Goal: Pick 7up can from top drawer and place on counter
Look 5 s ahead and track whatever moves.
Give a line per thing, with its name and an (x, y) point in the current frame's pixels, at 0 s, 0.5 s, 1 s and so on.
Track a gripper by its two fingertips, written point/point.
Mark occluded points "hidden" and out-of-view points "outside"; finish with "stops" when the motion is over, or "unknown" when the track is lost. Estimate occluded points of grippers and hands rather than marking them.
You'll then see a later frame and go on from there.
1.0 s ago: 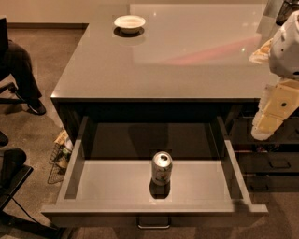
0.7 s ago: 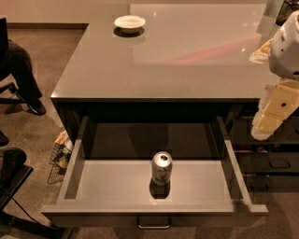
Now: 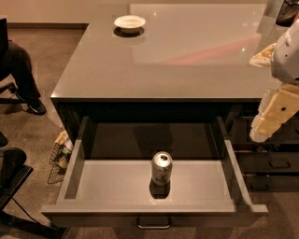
robot gripper: (250, 62)/(256, 139) (244, 69)/(244, 139) (228, 83)/(223, 140) (217, 97)/(212, 149) (210, 108)/(206, 157) (207, 110)/(201, 159) (196, 117)/(192, 165) (181, 126)/(180, 173) (168, 133)/(168, 181) (158, 144)/(157, 185) (148, 155)/(147, 182)

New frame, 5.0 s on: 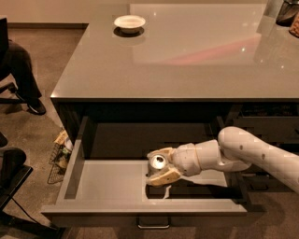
silver 7up can: (158, 169) (156, 170) (156, 165) (157, 159) (158, 152) (165, 109) (173, 67) (180, 52) (188, 46) (190, 51) (191, 57)
robot gripper: (148, 155)/(147, 182) (146, 157)/(145, 180) (146, 153)/(145, 174) (148, 146)/(146, 166) (149, 139)/(147, 158) (156, 97)/(152, 113) (163, 56)/(158, 67) (171, 40)/(166, 50) (179, 35)/(174, 44) (181, 41)/(176, 50) (183, 46)/(178, 55)

